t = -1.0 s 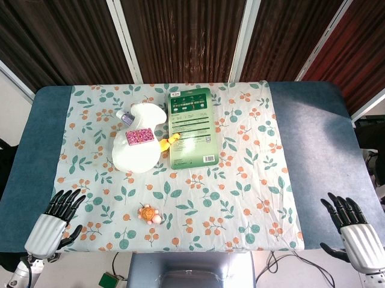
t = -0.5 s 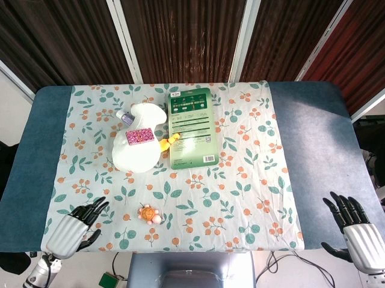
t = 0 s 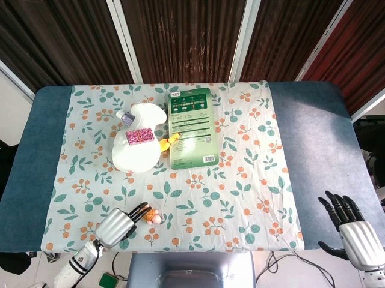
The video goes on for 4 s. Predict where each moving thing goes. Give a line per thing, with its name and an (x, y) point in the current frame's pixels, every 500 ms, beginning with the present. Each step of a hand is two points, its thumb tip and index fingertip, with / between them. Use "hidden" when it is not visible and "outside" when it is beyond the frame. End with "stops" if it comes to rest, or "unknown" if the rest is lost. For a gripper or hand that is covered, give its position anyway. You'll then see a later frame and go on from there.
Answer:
small orange and pink toy turtle: (149, 214) (149, 214) (150, 214) (154, 214) (154, 215) (153, 214) (154, 214) stops
left robot hand: (135, 226)/(151, 208) (143, 224)/(156, 211) (146, 222)/(155, 211) (150, 221)/(159, 210) (151, 223)/(164, 207) (148, 222)/(154, 211) (125, 223)/(130, 205) (102, 224)/(107, 199) (84, 224)/(88, 194)

